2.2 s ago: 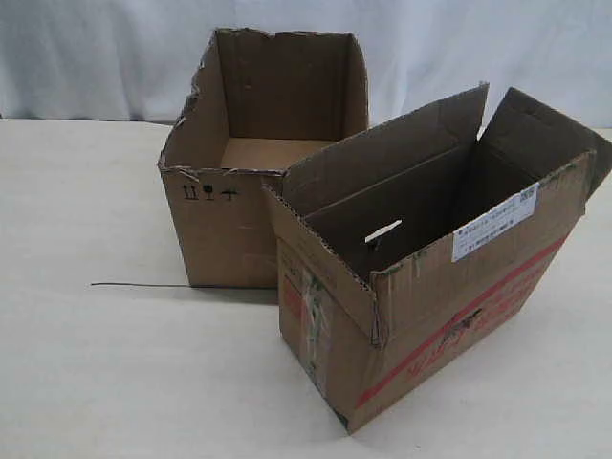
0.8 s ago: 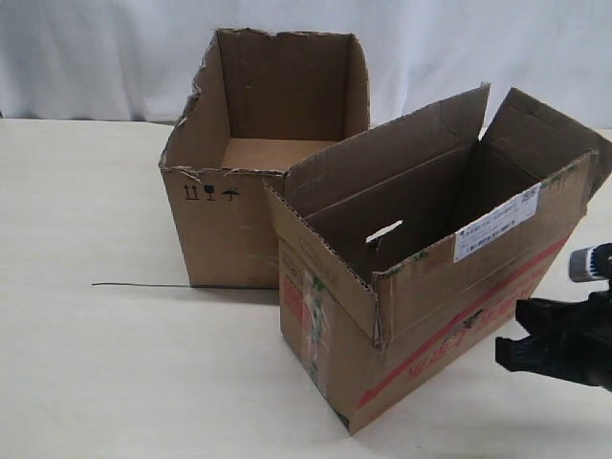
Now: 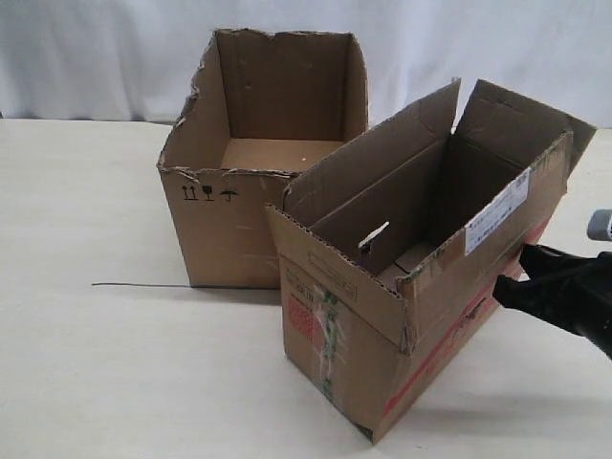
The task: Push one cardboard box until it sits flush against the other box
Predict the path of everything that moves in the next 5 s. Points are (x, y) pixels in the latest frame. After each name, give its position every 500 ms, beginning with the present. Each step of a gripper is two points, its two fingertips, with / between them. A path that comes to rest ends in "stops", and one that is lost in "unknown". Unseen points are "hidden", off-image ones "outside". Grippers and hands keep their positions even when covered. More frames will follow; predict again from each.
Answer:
narrow cardboard box with red print: (421, 252) (420, 253) (419, 253) (407, 253) (409, 254) (411, 254) (411, 254) (411, 254) (418, 245) (434, 220) (447, 195)
robot's right gripper: (491, 262)/(495, 262) (510, 325)/(515, 324) (481, 320)/(485, 319) (439, 328)/(443, 326) (473, 294)/(477, 293) (546, 280)/(551, 279) (516, 217)/(521, 214) (313, 374)/(318, 364) (300, 450)/(302, 441) (353, 364)/(355, 357) (407, 254)/(410, 249)

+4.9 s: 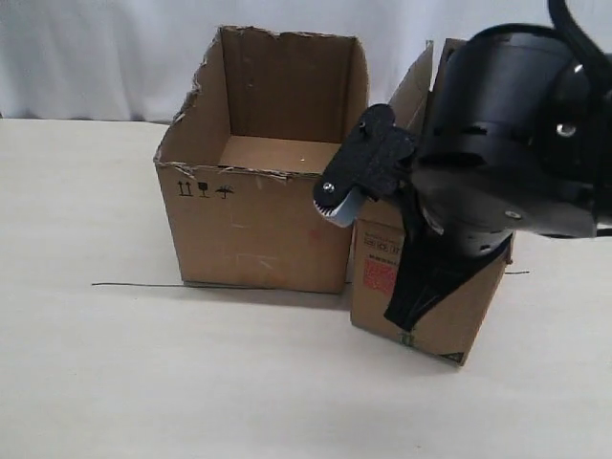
narrow cardboard box with red print: (447, 201) (447, 183) (447, 182) (447, 182) (447, 182) (447, 182) (454, 180) (463, 178) (463, 178) (445, 175) (433, 173)
robot's right gripper: (406, 270)/(408, 264) (401, 227)/(404, 221) (522, 46)/(529, 42) outside (606, 229)/(610, 230) (496, 221)/(499, 223) (457, 208)/(459, 210) (432, 181)/(433, 183) (495, 206)/(496, 208) (420, 212)/(421, 214) (410, 207)/(411, 209)

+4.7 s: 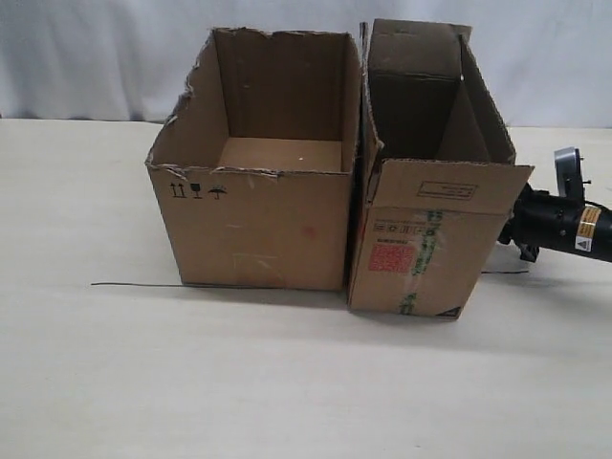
robot's right gripper: (409, 211)/(410, 213) (424, 198)/(425, 200) (508, 167)/(510, 168) (516, 257)/(519, 257) (451, 285)/(454, 283) (364, 290)/(368, 288) (341, 268)/(344, 266) (326, 249)/(329, 247) (550, 102)/(554, 104) (442, 142)/(444, 144) (430, 136)/(431, 137)

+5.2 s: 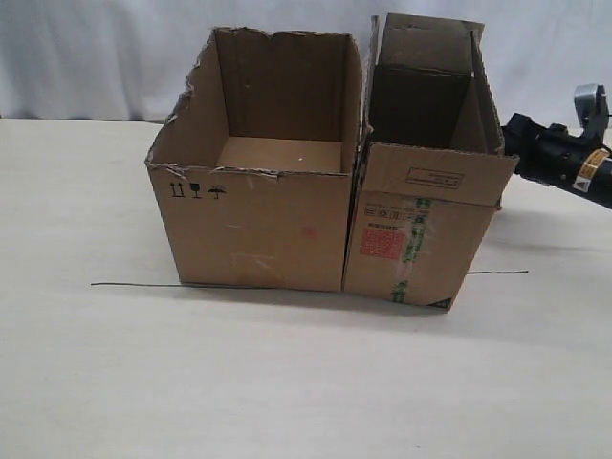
robot's right gripper: (419, 134)/(420, 135) (424, 128)/(425, 130) (508, 126)/(509, 128) (447, 217)/(451, 216) (516, 193)/(521, 192) outside outside outside outside outside outside

